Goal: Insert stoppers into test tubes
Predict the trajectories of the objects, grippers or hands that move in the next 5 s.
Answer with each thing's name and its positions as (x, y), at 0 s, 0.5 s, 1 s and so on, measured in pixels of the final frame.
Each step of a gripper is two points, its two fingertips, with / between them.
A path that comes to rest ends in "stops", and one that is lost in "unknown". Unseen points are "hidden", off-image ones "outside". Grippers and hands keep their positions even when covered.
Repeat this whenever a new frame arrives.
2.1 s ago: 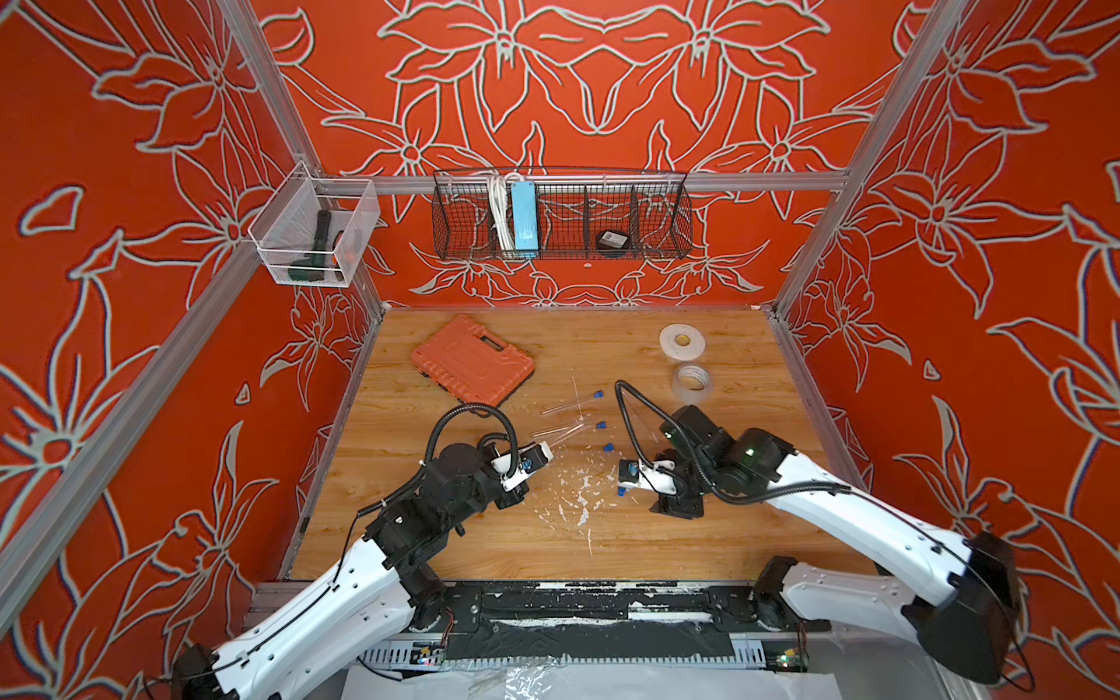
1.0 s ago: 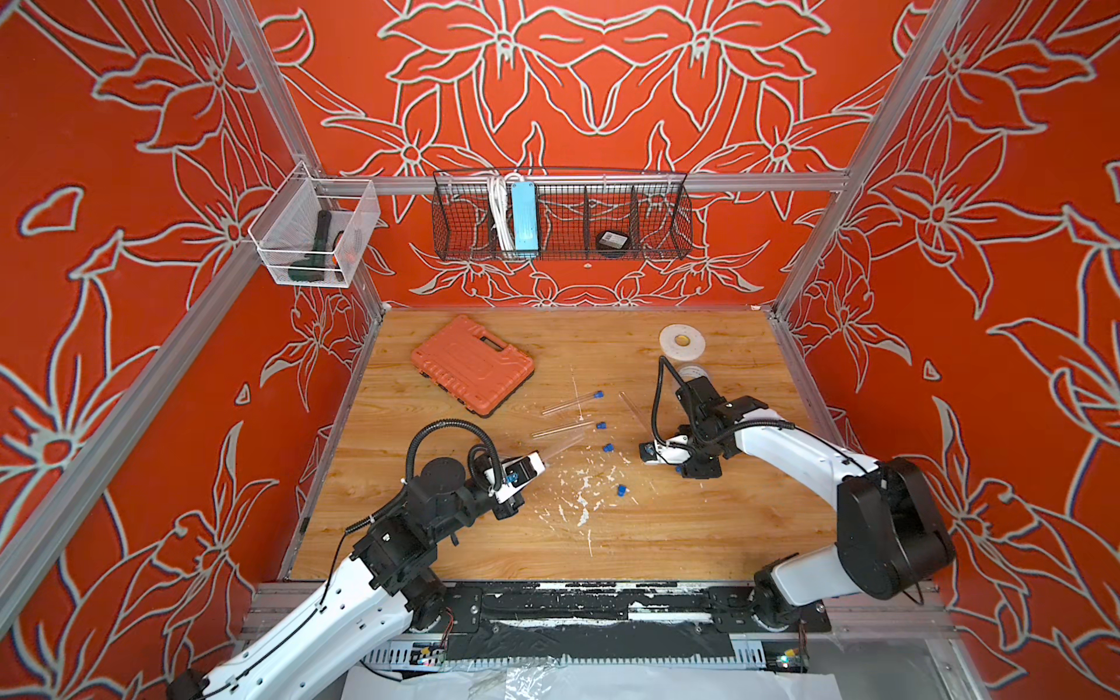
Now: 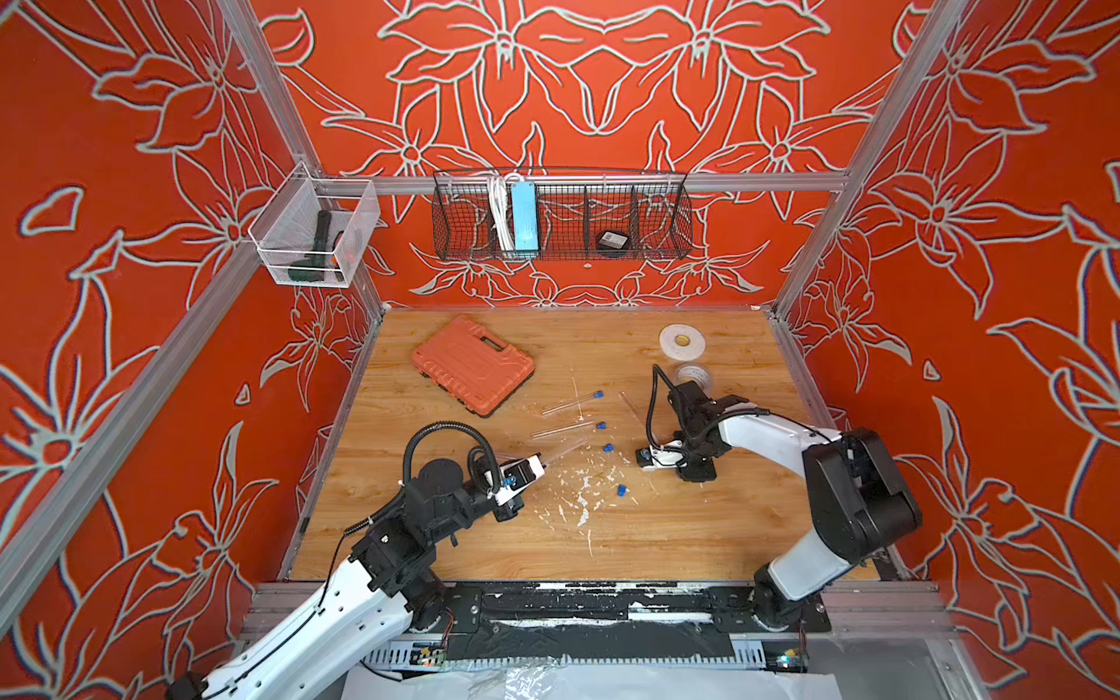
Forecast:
clear test tube: (558, 455) (558, 455) (557, 448) (551, 443) (549, 443) (547, 443) (544, 447) (541, 457) (560, 479) (574, 489) (576, 485)
left gripper: (532, 467)/(535, 473) (532, 467)/(535, 473) (532, 462)/(535, 467) (529, 459)/(532, 464) (527, 458)/(530, 463) (524, 457)/(528, 462) (523, 458)/(527, 463) (523, 460)/(527, 467) (542, 476)/(543, 484) (552, 482)/(552, 491) (551, 478)/(551, 488)
right gripper: (684, 476)/(686, 469) (681, 474)/(683, 467) (647, 513)/(649, 506) (641, 516)/(642, 509) (641, 516)/(643, 509) (642, 516)/(644, 509) (642, 513)/(644, 506) (642, 506)/(644, 499) (636, 494)/(639, 486) (625, 489)/(628, 480) (615, 491)/(618, 480)

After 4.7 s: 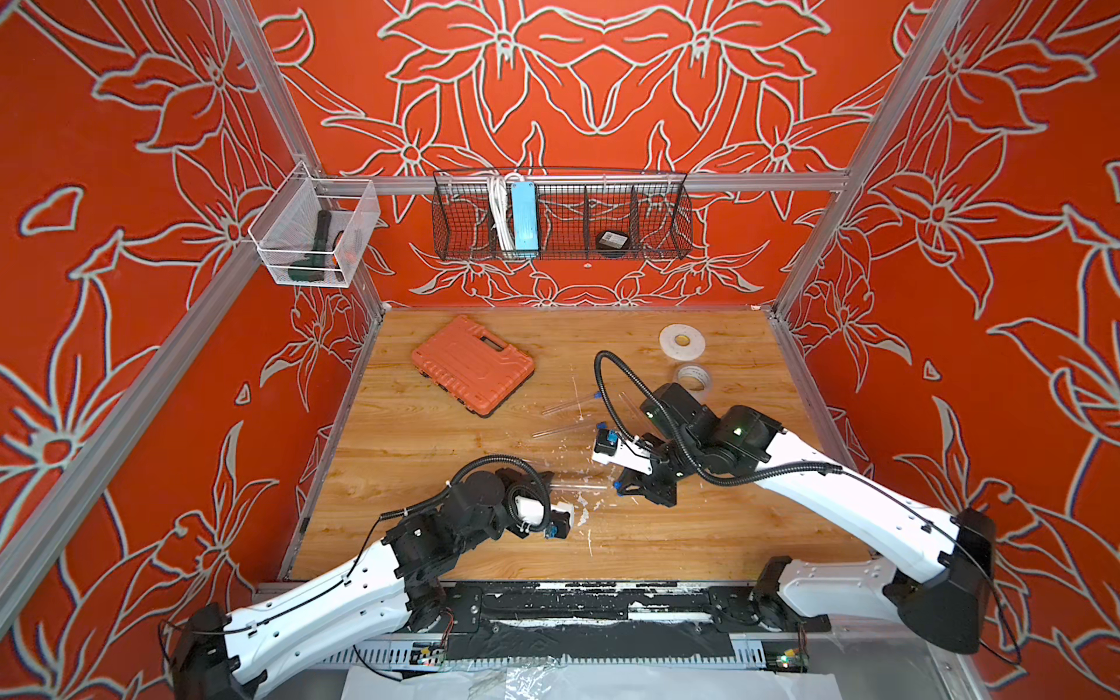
blue stopper: (619, 486) (613, 485) (611, 485) (609, 492) (606, 498) (601, 501) (603, 503) (608, 494) (612, 473) stops
right gripper: (618, 492)/(621, 481) (613, 490)/(616, 480) (611, 490)/(614, 480) (608, 497)/(610, 486) (604, 503)/(606, 492) (595, 503)/(597, 494) (579, 499)/(584, 489) (600, 479)/(608, 469) (639, 454)/(646, 446) (624, 458)/(625, 451) (614, 460)/(614, 454)

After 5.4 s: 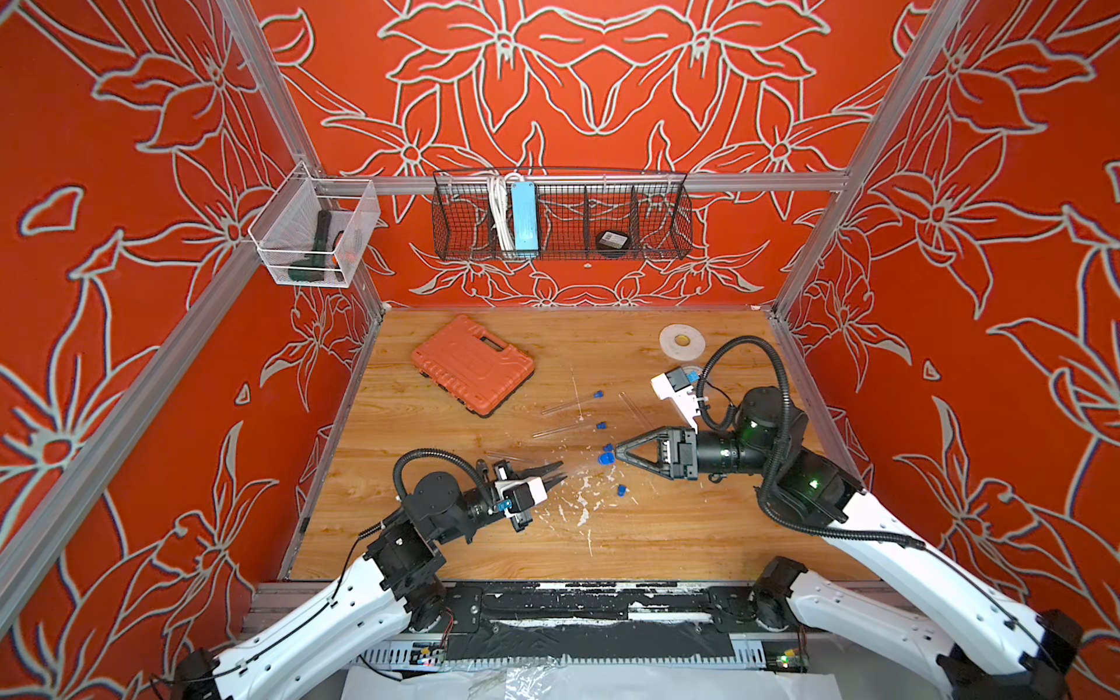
blue stopper: (605, 459) (605, 457) (600, 454) (595, 452) (592, 452) (589, 450) (586, 450) (584, 450) (583, 450) (586, 451) (604, 449)
right gripper: (614, 455)/(614, 448) (609, 448)/(609, 441) (605, 449)/(604, 441) (599, 449)/(598, 440) (596, 448)/(593, 437) (594, 448)/(591, 436) (592, 447)/(588, 436) (589, 446)/(586, 436) (587, 445)/(585, 436) (591, 446)/(589, 437) (650, 430)/(656, 418)

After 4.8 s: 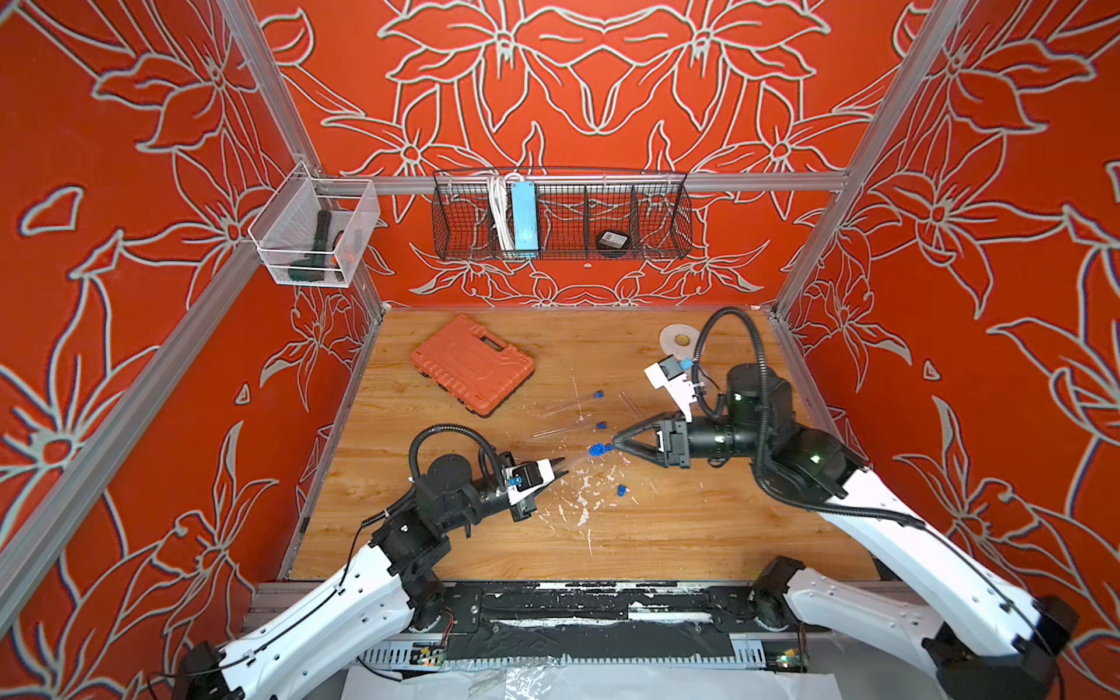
clear test tube: (565, 464) (570, 440) (573, 402) (575, 384) stops
blue stopper: (597, 450) (604, 429) (604, 392) (604, 375) (600, 373) stops
left gripper: (565, 459)/(569, 471) (559, 440)/(563, 450) (558, 403)/(562, 412) (561, 386)/(565, 393) (560, 383)/(564, 392) (558, 387)/(562, 396) (559, 382)/(565, 393) (557, 371)/(565, 383) (541, 405)/(544, 418) (524, 440)/(524, 453) (517, 454)/(516, 466)
right gripper: (613, 444)/(613, 437) (660, 436)/(669, 426) (679, 449)/(692, 441) (680, 457)/(691, 450) (678, 460)/(688, 453) (677, 464)/(689, 455) (678, 467)/(691, 458) (683, 473)/(695, 464) stops

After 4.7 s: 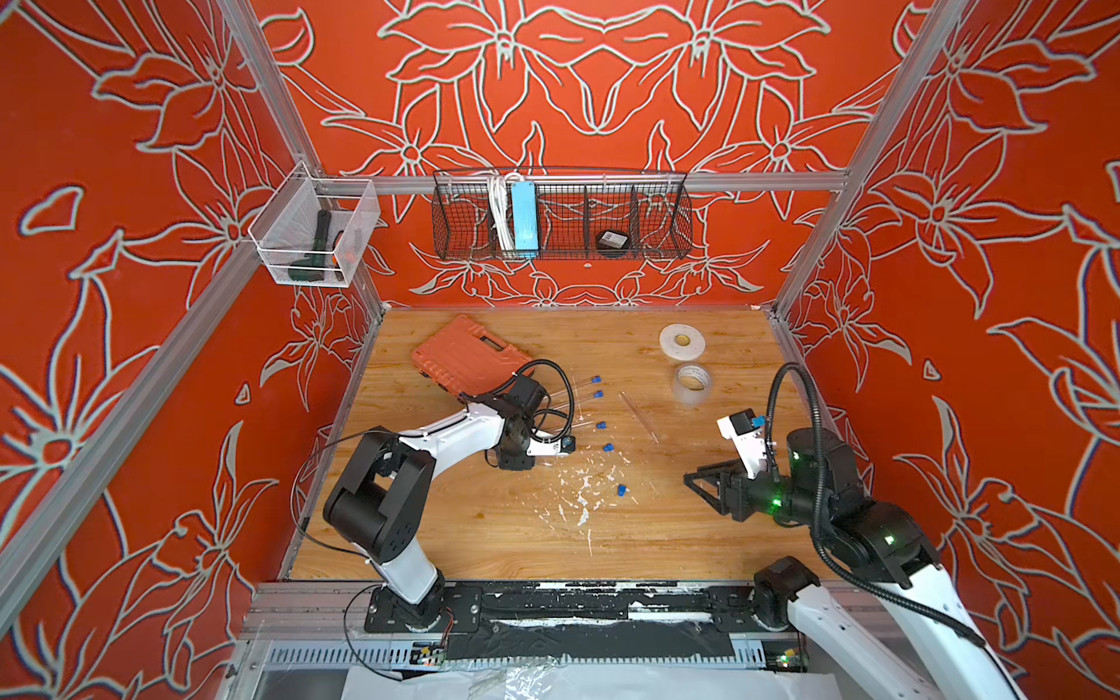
clear test tube: (518, 460) (518, 460) (518, 459) (528, 450) (555, 429) (567, 439) stops
left gripper: (518, 453)/(516, 467) (517, 454)/(516, 466) (515, 455)/(515, 465) (523, 448)/(524, 457) (544, 432)/(548, 439) (563, 436)/(572, 446) (566, 440)/(575, 451) stops
right gripper: (683, 480)/(695, 469) (682, 479)/(694, 468) (681, 478)/(693, 468) (675, 470)/(687, 459) (660, 450)/(670, 439) (599, 450)/(611, 427) (578, 445)/(592, 426) (573, 440)/(584, 425) (573, 431)/(582, 420) stops

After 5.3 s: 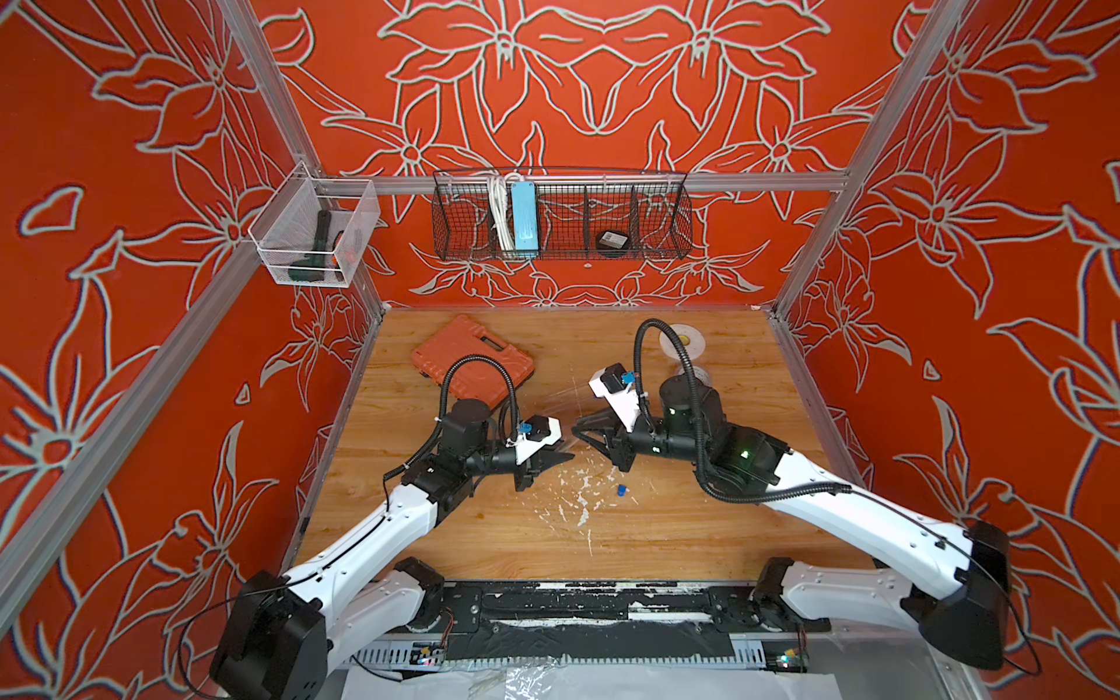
blue stopper: hidden hidden (607, 448) (607, 448) (607, 448) (607, 448) (607, 448) (607, 448) (614, 445) (630, 437) (649, 466)
left gripper: (565, 441)/(574, 455) (562, 440)/(571, 452) (553, 432)/(562, 443) (538, 447)/(543, 454) (535, 444)/(541, 452) (535, 444)/(541, 452) (534, 444)/(539, 452) (534, 444)/(539, 452) (533, 444)/(539, 452) (532, 444)/(537, 452) (539, 457)/(541, 464)
right gripper: (571, 430)/(581, 420) (611, 430)/(621, 413) (655, 406)/(665, 397) (635, 424)/(646, 415) (618, 455)/(623, 441) (613, 456)/(617, 443) (607, 453)/(611, 441) (607, 453)/(609, 444) (613, 450)/(615, 441) (627, 441)/(632, 432) (646, 469)/(653, 460)

